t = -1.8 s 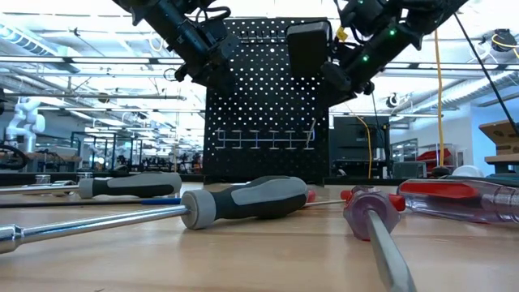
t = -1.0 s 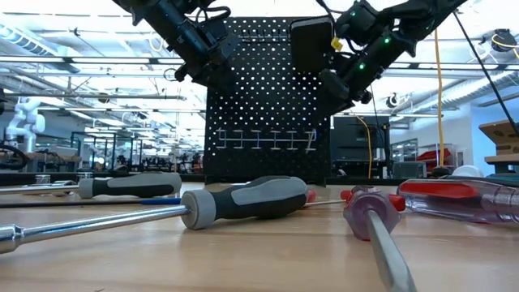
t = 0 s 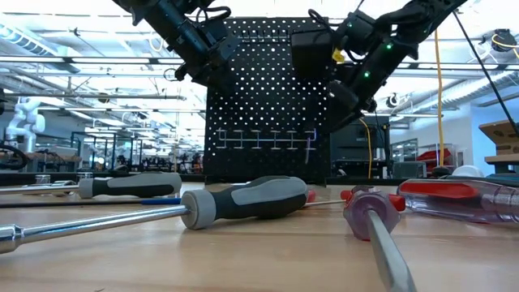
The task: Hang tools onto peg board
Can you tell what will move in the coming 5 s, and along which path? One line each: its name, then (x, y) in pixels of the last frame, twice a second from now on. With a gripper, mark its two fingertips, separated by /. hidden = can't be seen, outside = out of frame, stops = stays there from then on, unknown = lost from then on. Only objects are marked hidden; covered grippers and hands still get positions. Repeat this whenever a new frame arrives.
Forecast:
robot's left gripper: (228, 91)/(236, 89) (228, 92)/(235, 90) (231, 92)/(238, 89) (229, 99)/(237, 91) (218, 109)/(223, 101) (181, 134)/(177, 125) (176, 115)/(171, 104) (193, 101)/(193, 88) (195, 101)/(196, 87) (192, 100)/(191, 86) (241, 43)/(241, 26)
robot's right gripper: (322, 131)/(331, 132) (337, 133)/(343, 137) (367, 132)/(371, 139) (387, 132)/(379, 139) (376, 113)/(377, 131) (388, 79)/(404, 110) (420, 92)/(444, 123) (506, 126)/outside (515, 211)/outside (479, 173)/(489, 178) (317, 34)/(324, 46)

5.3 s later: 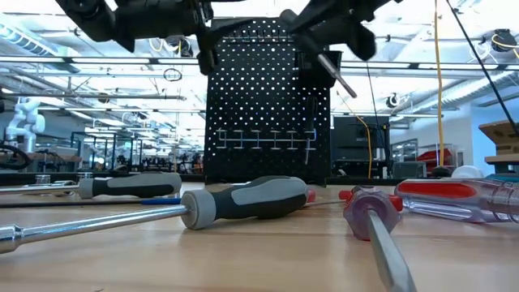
black screwdriver with thick shaft: (317, 53) (309, 54) (310, 54) (310, 55) (301, 60) (278, 72) (266, 74) (270, 78) (277, 84) (280, 89) (285, 98)
robot's left gripper: (252, 17)/outside (271, 35)/outside (289, 43)/(296, 4) (290, 33)/(295, 13) (290, 34)/(294, 20) (267, 49)/(272, 38) (254, 49)/(260, 42) (266, 59)/(271, 53) (271, 55)/(277, 50) (276, 63)/(282, 59) (282, 66)/(288, 63)
robot's right gripper: (291, 32)/(297, 43) (284, 32)/(287, 43) (284, 36)/(286, 46) (283, 36)/(286, 46) (281, 27)/(288, 52) (338, 35)/(347, 56) (363, 64)/(375, 84) stops

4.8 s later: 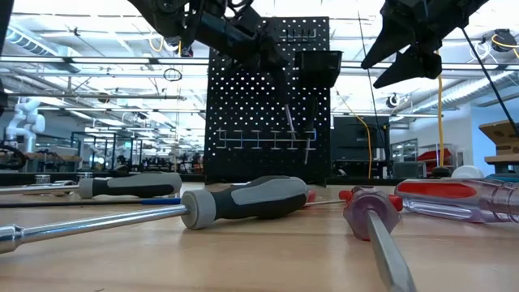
black screwdriver with thick shaft: (284, 96) (286, 102) (284, 104) (281, 104) (281, 104) (281, 102) (280, 91) (280, 89) (281, 97) (282, 104) (283, 111)
robot's left gripper: (279, 66)/(285, 62) (285, 73)/(292, 70) (284, 77)/(293, 73) (281, 79)/(295, 74) (281, 84)/(295, 79) (284, 84)/(290, 82) (284, 64)/(289, 61) (282, 65)/(287, 62) (283, 82)/(289, 79) (288, 95)/(294, 93) (285, 95)/(290, 92)

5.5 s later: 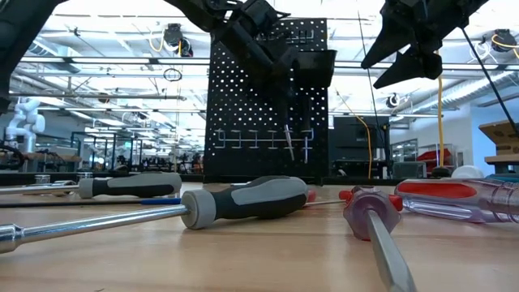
robot's left gripper: (288, 102)/(293, 99) (276, 111)/(291, 104) (268, 98)/(280, 89) (247, 63)/(253, 48) (185, 56)/(189, 31) (125, 98)/(118, 67) (140, 99)/(130, 68) (163, 96)/(164, 65) (176, 69)/(184, 24) (186, 61)/(192, 7) (135, 131)/(123, 102)
robot's right gripper: (363, 67)/(375, 87) (363, 67)/(375, 87) (363, 67)/(375, 87) (363, 67)/(376, 87) (349, 79)/(365, 101) (286, 52)/(302, 89) (271, 65)/(297, 98) (312, 76)/(338, 107) (367, 79)/(375, 109) (384, 63)/(383, 100) (292, 27)/(312, 72)

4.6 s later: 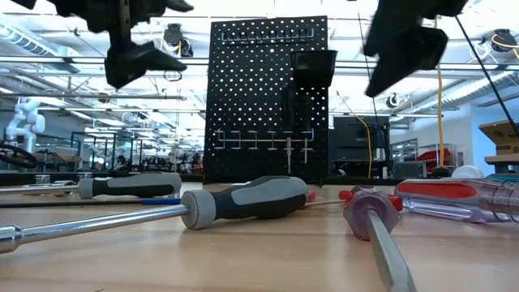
gray and black screwdriver: (91, 187) (91, 187) (91, 187) (91, 187) (91, 187) (91, 187) (91, 187) (91, 187) (93, 187) (121, 137) (162, 57)
robot's left gripper: (185, 69)/(189, 15) (125, 141)/(112, 123) (141, 130)/(124, 110) (191, 83)/(194, 50) (159, 122)/(160, 98) (114, 151)/(102, 138) (121, 159)/(99, 149) (112, 195)/(91, 193) (110, 197)/(100, 198) (139, 158)/(136, 155) (181, 40)/(180, 33)
robot's right gripper: (367, 55)/(371, 95) (273, 21)/(298, 71) (281, 37)/(311, 86) (426, 124)/(425, 126) (340, 86)/(344, 103) (296, 76)/(315, 99) (337, 102)/(359, 117) (338, 102)/(360, 117) (338, 102)/(360, 117) (322, 89)/(346, 110) (290, 39)/(314, 71)

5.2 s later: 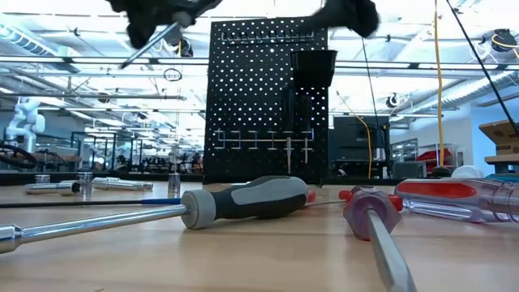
small black screwdriver: (306, 129) (306, 129) (306, 129) (306, 129) (306, 129) (306, 129) (306, 129) (306, 129) (310, 129) (324, 127) (340, 125)
black screwdriver with thick shaft: (288, 128) (288, 128) (288, 128) (288, 128) (288, 128) (288, 128) (288, 128) (288, 128) (292, 128) (307, 127) (324, 125)
gray and black screwdriver: (181, 20) hidden hidden (209, 1) (231, 2) (251, 2) (254, 2) (257, 2) (266, 2) (274, 2) hidden
black pegboard with bin: (267, 101) (267, 101) (267, 101) (267, 101) (267, 101) (267, 101) (267, 101) (267, 101) (269, 100) (277, 96) (285, 92)
robot's left gripper: (195, 15)/(195, 9) outside outside outside outside (228, 9)/outside (201, 52)/(208, 37) (189, 78)/(196, 71) (211, 91)/(211, 90) (224, 88)/(224, 88) (233, 79)/(233, 79)
robot's right gripper: outside/(292, 31) outside outside outside outside outside outside outside outside outside outside

